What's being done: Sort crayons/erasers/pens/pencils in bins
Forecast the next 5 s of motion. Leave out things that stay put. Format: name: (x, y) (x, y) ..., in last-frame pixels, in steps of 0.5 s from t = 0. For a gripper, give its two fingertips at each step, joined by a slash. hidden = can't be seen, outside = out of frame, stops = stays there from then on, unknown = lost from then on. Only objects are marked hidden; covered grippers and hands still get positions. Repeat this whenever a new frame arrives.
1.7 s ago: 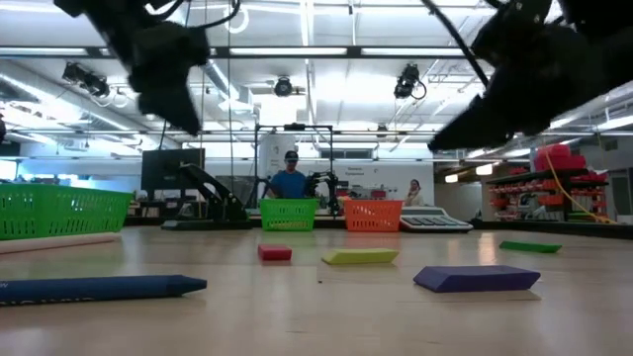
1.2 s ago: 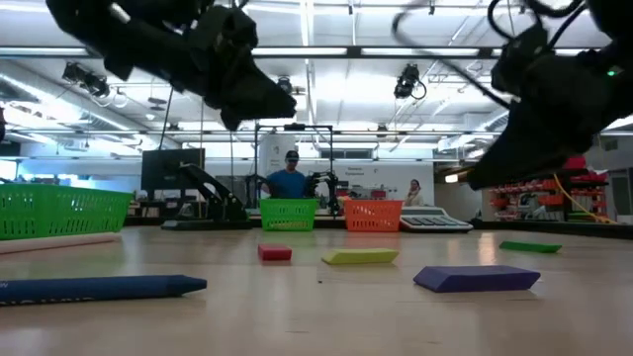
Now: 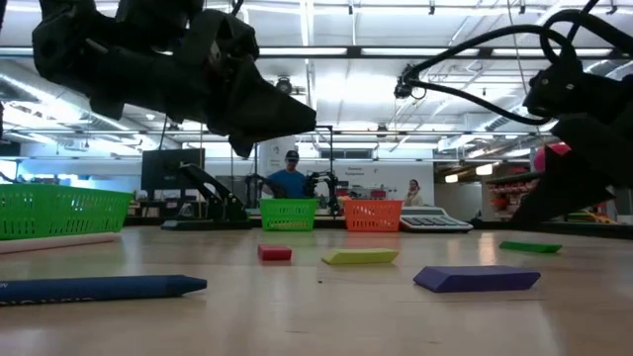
green eraser: (530, 247) (530, 247) (533, 247) (535, 247) (535, 247) (535, 247) (531, 246) (540, 232) (484, 130) (387, 74) (383, 88)
robot's left gripper: (313, 122)/(313, 113) (307, 114)/(307, 105) (311, 100)/(312, 90) (313, 106)/(315, 97) (313, 113)/(315, 108) (310, 136)/(312, 132) (309, 139)/(312, 136) (309, 139)/(311, 137) (310, 132)/(311, 130) (312, 116)/(309, 127) (361, 53)/(361, 75)
robot's right gripper: (514, 225)/(521, 223) (520, 237)/(530, 235) (527, 240)/(536, 239) (525, 230)/(535, 229) (520, 221)/(530, 221) (515, 234)/(526, 236) (509, 252)/(517, 251) (516, 241)/(518, 241) (465, 127)/(467, 129) (367, 66)/(369, 73) (353, 73)/(354, 81)

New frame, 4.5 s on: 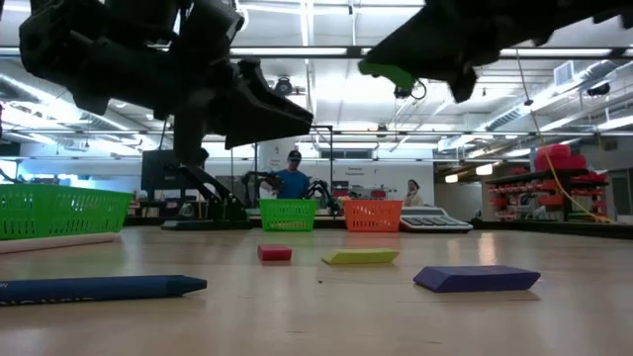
green eraser: (388, 73) (383, 87) (385, 96) (388, 90) (385, 75) (381, 73) (380, 70) (378, 83) (367, 157) (350, 247) (350, 247)
robot's left gripper: (311, 118)/(309, 126) (355, 53)/(354, 74) (390, 70)/(389, 96) (389, 71)/(388, 94) (386, 58)/(388, 71) (381, 65)/(383, 73) (380, 66)/(381, 74) (376, 67)/(379, 75) (371, 86)/(371, 87) (370, 145)/(371, 147) (348, 203)/(351, 197)
robot's right gripper: (370, 64)/(372, 72) (352, 72)/(354, 80) (360, 89)/(361, 96) (359, 78)/(360, 85) (352, 58)/(354, 67) (352, 59)/(355, 74) (354, 64)/(356, 79) (354, 38)/(355, 59) outside/(353, 31) (423, 48)/(414, 89) (487, 105)/(473, 131)

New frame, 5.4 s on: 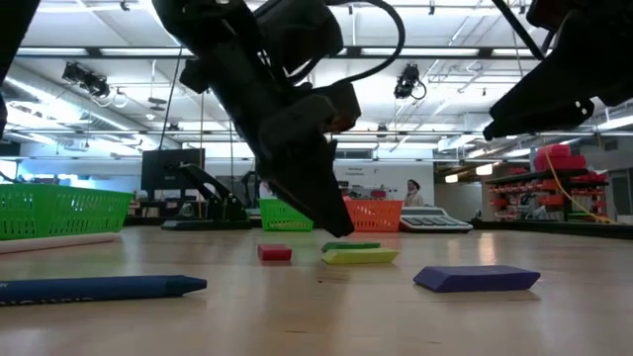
green eraser: (350, 247) (349, 247) (347, 247) (318, 248) (228, 239) (224, 245) (222, 248) (222, 248) (221, 247) (220, 244) (146, 174)
red eraser: (274, 252) (274, 252) (274, 252) (274, 252) (260, 253) stops
robot's left gripper: (341, 233)/(348, 231) (347, 246)/(355, 245) (342, 265)/(350, 268) (324, 245)/(324, 246) (254, 182)/(253, 182) (227, 159)/(223, 157) (214, 235)/(185, 248) (224, 249)/(199, 267) (232, 244)/(221, 254) (214, 238)/(213, 238) (143, 138)/(143, 138)
robot's right gripper: (491, 118)/(486, 136) (503, 125)/(496, 142) (502, 127)/(497, 143) (502, 128)/(497, 143) (511, 126)/(503, 143) (512, 126)/(504, 143) (530, 122)/(518, 144) stops

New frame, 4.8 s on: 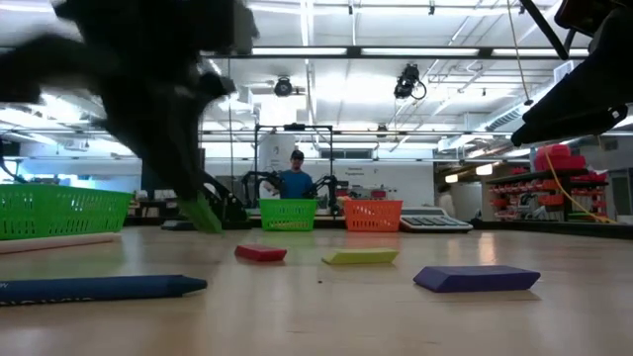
green eraser: (200, 213) (64, 116) hidden hidden hidden hidden hidden hidden hidden hidden hidden
red eraser: (260, 253) (260, 253) (260, 253) (260, 253) (260, 253) (260, 253) (260, 253) (260, 253) (260, 253) (260, 253) (245, 253)
robot's left gripper: (190, 197)/(190, 197) (42, 10)/(42, 10) outside outside outside outside (221, 146)/(184, 142) (275, 230)/(230, 243) (282, 245)/(232, 260) (275, 250)/(240, 259) (252, 253)/(241, 255)
robot's right gripper: (526, 124)/(515, 142) (533, 121)/(518, 139) (561, 124)/(536, 145) (577, 126)/(545, 145) (580, 127)/(547, 147) (583, 130)/(545, 145) (579, 130)/(542, 143) (563, 122)/(535, 138) (564, 115)/(537, 134) (575, 105)/(548, 134) (561, 96)/(543, 129)

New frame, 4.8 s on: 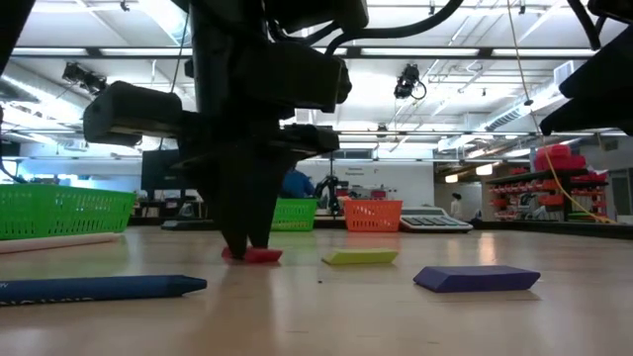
red eraser: (251, 254) (234, 252) (187, 255) (139, 257) (120, 258) (120, 258) (120, 258) (118, 263) (117, 264) (112, 265) (169, 250)
robot's left gripper: (258, 253)/(243, 256) (230, 247)/(217, 249) (166, 209)/(152, 209) (101, 138)/(85, 135) (145, 208)/(123, 208) (140, 248)/(96, 256) (136, 264)/(91, 271) (107, 273)/(50, 286) (128, 272)/(71, 283) (136, 263)/(92, 277) (162, 255)/(115, 268)
robot's right gripper: (562, 97)/(544, 129) (562, 100)/(540, 127) (565, 105)/(538, 125) (547, 110)/(524, 117) (532, 120)/(515, 127) (540, 125)/(521, 135) (541, 125)/(522, 136) (542, 126)/(522, 137) stops

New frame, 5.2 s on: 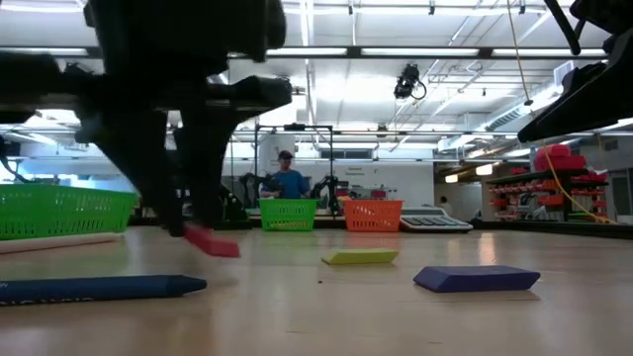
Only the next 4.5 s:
red eraser: (209, 240) (200, 262) (201, 262) (204, 261) (195, 249) (122, 188) (0, 145) hidden hidden hidden
robot's left gripper: (195, 227)/(165, 236) (191, 233)/(188, 233) (219, 234)/(162, 245) (218, 266)/(174, 272) (209, 257)/(172, 262) (142, 177)/(124, 174) outside outside (297, 143)/(296, 143) (376, 206)/(377, 207)
robot's right gripper: (541, 132)/(522, 139) (551, 138)/(529, 146) (566, 145)/(537, 153) (563, 148)/(535, 156) (559, 152)/(533, 158) (559, 152)/(533, 158) (559, 152)/(533, 158) (559, 151)/(533, 158) (518, 110)/(501, 122) (524, 174)/(481, 172)

